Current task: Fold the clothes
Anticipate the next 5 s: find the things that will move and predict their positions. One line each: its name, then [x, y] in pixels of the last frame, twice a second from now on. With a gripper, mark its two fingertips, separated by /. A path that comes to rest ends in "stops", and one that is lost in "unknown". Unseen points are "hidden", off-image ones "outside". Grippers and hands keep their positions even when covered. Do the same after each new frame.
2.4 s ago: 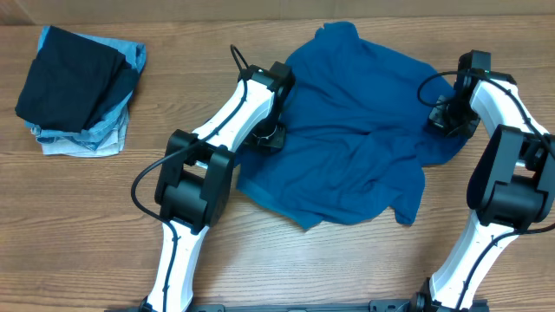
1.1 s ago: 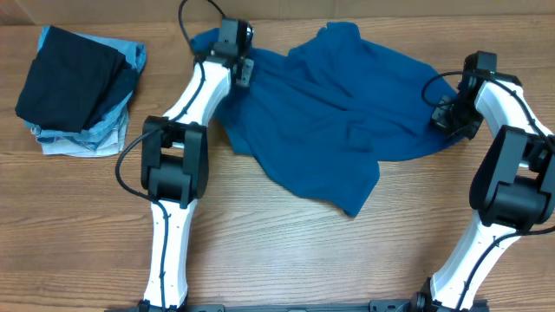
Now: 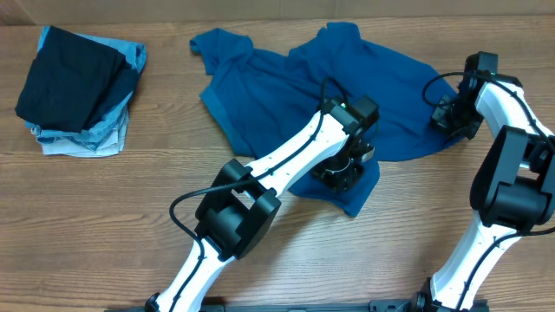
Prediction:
blue t-shirt: [323, 108] [323, 108] [323, 109] [322, 110] [322, 110] [322, 111] [320, 114] [318, 118] [313, 118] [306, 120] [310, 120]
robot's left gripper: [337, 190]/[338, 190] [344, 188]/[344, 188] [340, 189]/[340, 189] [295, 203]/[295, 203] [268, 190]/[268, 190] [324, 176]/[324, 176] [300, 204]/[300, 204] [237, 185]/[237, 185] [213, 176]/[213, 176] [179, 169]/[180, 169] [181, 170]/[183, 170]
robot's right gripper: [440, 130]/[442, 131] [440, 130]/[442, 131] [440, 130]/[442, 131] [440, 130]/[442, 131] [438, 129]/[443, 132] [437, 129]/[442, 131] [437, 129]/[442, 132] [450, 153]/[450, 153] [436, 168]/[436, 168] [392, 192]/[392, 192] [406, 197]/[406, 197]

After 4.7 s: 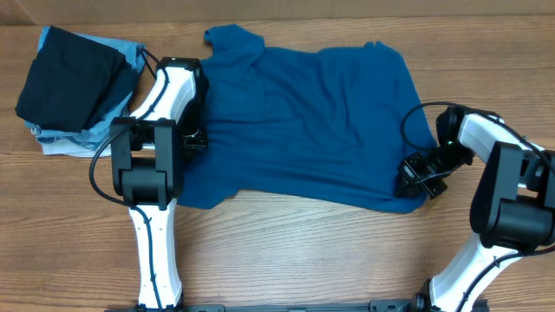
blue t-shirt: [305, 121] [314, 120] [314, 121] [313, 121] [313, 127] [313, 130] stops
robot's left gripper: [181, 169]/[181, 169] [176, 164]/[197, 164] [190, 116]/[202, 114] [240, 181]/[240, 181] [228, 215]/[228, 215] [239, 222]/[241, 223] [208, 69]/[232, 69] [235, 91]/[236, 91] [227, 114]/[227, 114] [214, 39]/[236, 40] [248, 47]/[262, 50]
robot's right gripper: [396, 198]/[396, 198] [421, 178]/[426, 182] [409, 133]/[424, 141] [412, 118]/[412, 118] [414, 118]/[414, 118] [415, 118]/[415, 118] [408, 95]/[411, 95] [367, 78]/[367, 78] [379, 90]/[379, 90] [396, 89]/[398, 89] [395, 89]/[398, 89]

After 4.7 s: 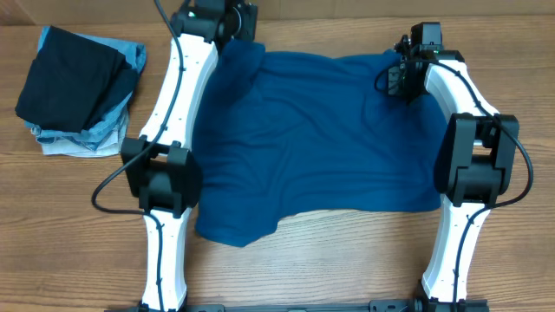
robot's left gripper: [232, 15]/[251, 18] [250, 44]/[264, 47] [249, 40]/[264, 45] [250, 51]/[258, 54] [208, 47]/[208, 47] [178, 56]/[189, 54] [197, 99]/[197, 99] [181, 113]/[181, 113] [168, 34]/[168, 34] [228, 58]/[228, 58] [218, 59]/[218, 59]
robot's right gripper: [395, 89]/[398, 89] [395, 90]/[398, 89] [395, 89]/[398, 89] [395, 89]/[398, 89] [395, 89]/[398, 89] [395, 88]/[398, 88] [395, 87]/[398, 87] [395, 87]/[398, 87] [394, 39]/[394, 39] [385, 69]/[385, 69] [400, 53]/[400, 53]

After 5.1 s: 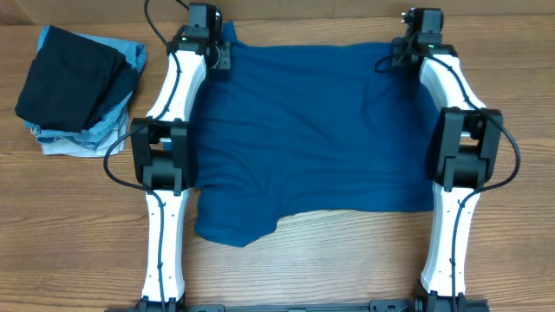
blue t-shirt: [309, 129] [309, 129] [309, 129] [309, 129] [309, 129] [309, 129] [309, 129] [308, 127] [307, 122] [307, 117] [305, 110]
robot's left gripper: [215, 57]/[215, 57] [193, 18]/[201, 18] [162, 42]/[182, 37] [204, 144]/[229, 144] [207, 198]/[229, 196] [207, 191]/[231, 188] [185, 207]/[215, 200] [192, 231]/[208, 228] [206, 241]/[206, 241] [196, 199]/[196, 199] [184, 163]/[184, 163]
robot's right gripper: [408, 51]/[408, 51] [425, 36]/[430, 37] [500, 66]/[525, 84] [472, 131]/[501, 156] [439, 191]/[465, 217] [433, 194]/[449, 211] [437, 202]/[441, 207] [436, 199]/[441, 205] [440, 206]/[440, 206] [449, 185]/[449, 185] [434, 137]/[434, 137]

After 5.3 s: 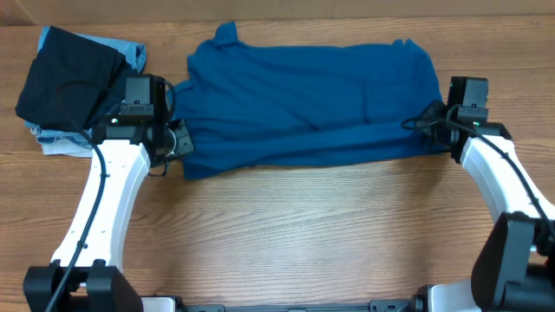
robot's left gripper: [176, 148]/[176, 148] [177, 139]/[177, 139] [167, 130]/[181, 125] [197, 109]/[200, 109] [219, 126]/[220, 126] [220, 128]/[220, 128] [219, 138]/[219, 138] [209, 139]/[209, 139] stops
robot's right gripper: [431, 122]/[431, 122] [422, 103]/[423, 103] [413, 105]/[419, 108] [404, 98]/[424, 104] [406, 124]/[406, 124] [408, 121]/[408, 121] [426, 102]/[426, 102] [443, 102]/[444, 102] [418, 139]/[418, 139] [458, 120]/[458, 120] [424, 118]/[424, 118]

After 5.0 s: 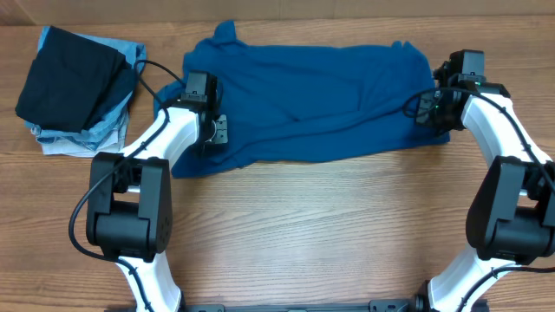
robot's left gripper: [209, 138]/[210, 138] [206, 126]/[206, 126] [228, 135]/[242, 140] [233, 140]/[234, 141] [231, 109]/[232, 110] [218, 98]/[222, 101] [241, 143]/[244, 144] [187, 113]/[192, 114] [221, 156]/[221, 156] [192, 166]/[192, 166] [194, 127]/[194, 127]
robot's right gripper: [424, 118]/[424, 118] [414, 126]/[414, 126] [412, 125]/[412, 125] [411, 124]/[411, 124] [411, 124]/[411, 124] [411, 124]/[411, 124] [411, 124]/[411, 124] [411, 124]/[411, 124] [404, 124]/[404, 124] [411, 136]/[411, 136] [402, 116]/[402, 116]

